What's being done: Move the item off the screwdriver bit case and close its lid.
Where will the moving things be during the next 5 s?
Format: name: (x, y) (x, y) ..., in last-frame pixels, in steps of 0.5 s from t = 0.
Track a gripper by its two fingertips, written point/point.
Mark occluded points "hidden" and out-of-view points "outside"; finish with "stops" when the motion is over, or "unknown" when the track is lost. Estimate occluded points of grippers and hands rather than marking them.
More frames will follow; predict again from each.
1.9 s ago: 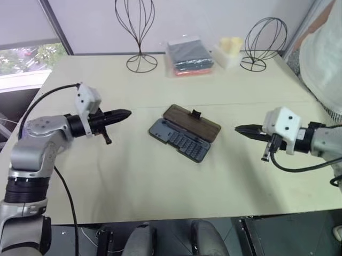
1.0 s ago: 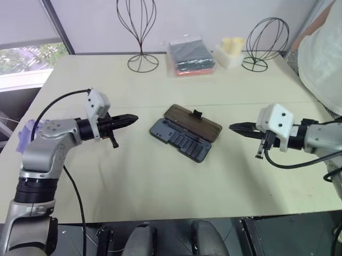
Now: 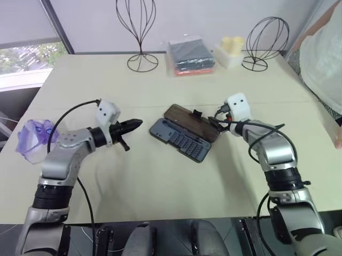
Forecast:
screwdriver bit case with translucent lid: (185, 133) (185, 133) (185, 133) (191, 146) (192, 149) (190, 154) (191, 161) (194, 170) (199, 174) stops
left gripper: (143, 121)/(142, 122) (143, 121)/(142, 123) (146, 123)/(146, 125) (145, 124)/(145, 126) (144, 123)/(144, 124) (144, 122)/(143, 123) (143, 122)/(143, 123) (143, 122)/(143, 124) (143, 122)/(143, 124) (145, 125)/(145, 127) (156, 145)/(155, 147)
right gripper: (208, 117)/(208, 121) (210, 124)/(209, 130) (209, 131)/(209, 135) (211, 131)/(211, 134) (210, 130)/(211, 133) (208, 137)/(208, 139) (209, 143)/(209, 145) (214, 151)/(214, 154) (221, 156)/(221, 159) (221, 151)/(218, 159) (210, 141)/(210, 143)

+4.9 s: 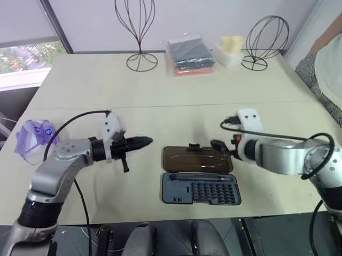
screwdriver bit case with translucent lid: (200, 175) (200, 175) (200, 175) (200, 175) (198, 173) (196, 171) (195, 168) (194, 169) (194, 169) (195, 170) (196, 178)
left gripper: (153, 139)/(152, 141) (167, 171)/(166, 172) (176, 188)/(175, 191) (177, 187)/(176, 189) (176, 186)/(175, 188) (172, 179)/(171, 180) (152, 147)/(151, 148) (157, 141)/(156, 143) (167, 143)/(166, 145) (173, 144)/(172, 145) (173, 157)/(172, 159)
right gripper: (211, 141)/(211, 143) (206, 143)/(206, 145) (203, 146)/(203, 148) (202, 148)/(203, 151) (199, 147)/(201, 150) (199, 145)/(201, 148) (203, 139)/(204, 142) (203, 139)/(204, 142) (203, 139)/(204, 142) (213, 127)/(208, 145) (244, 111)/(230, 136)

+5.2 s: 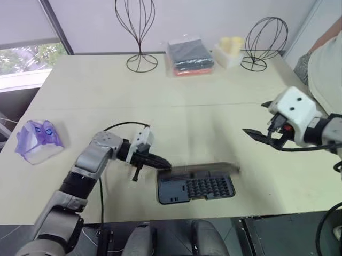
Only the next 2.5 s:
screwdriver bit case with translucent lid: (197, 182) (196, 183) (196, 184) (196, 185) (196, 179) (191, 173)
left gripper: (172, 165)/(170, 167) (175, 162)/(174, 164) (179, 158)/(178, 160) (188, 159)/(187, 161) (192, 164)/(191, 165) (188, 158)/(186, 160)
right gripper: (261, 105)/(242, 129) (235, 141)/(224, 157) (210, 177)/(206, 184) (196, 210)/(196, 212) (195, 195)/(195, 197) (192, 186)/(192, 189)

